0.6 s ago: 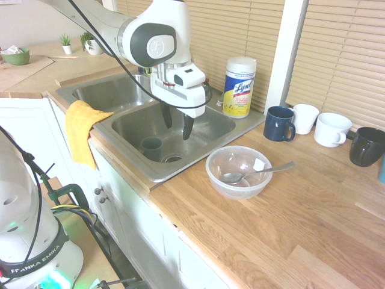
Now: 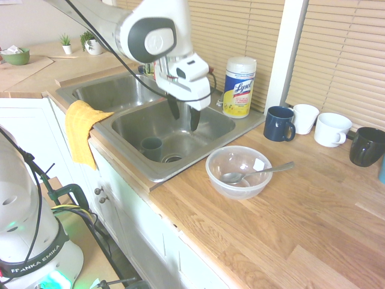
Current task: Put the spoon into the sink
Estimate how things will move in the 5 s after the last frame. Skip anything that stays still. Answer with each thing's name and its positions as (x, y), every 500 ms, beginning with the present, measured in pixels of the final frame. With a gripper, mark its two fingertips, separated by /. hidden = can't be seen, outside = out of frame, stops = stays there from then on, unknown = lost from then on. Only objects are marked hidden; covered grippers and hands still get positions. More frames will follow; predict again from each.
metal spoon: (256, 173) (256, 173) (256, 173) (256, 173) (256, 173) (256, 172) (257, 170) (258, 163) (249, 134) (200, 90) (177, 132)
gripper: (239, 140)/(221, 125) (269, 138)/(252, 117) (288, 172)/(277, 146) (299, 201)/(290, 172) (306, 209)/(298, 183) (305, 206)/(302, 193) (304, 201)/(304, 198) (307, 197)/(307, 197) (310, 156)/(310, 156) (239, 99)/(239, 99) (219, 140)/(219, 140)

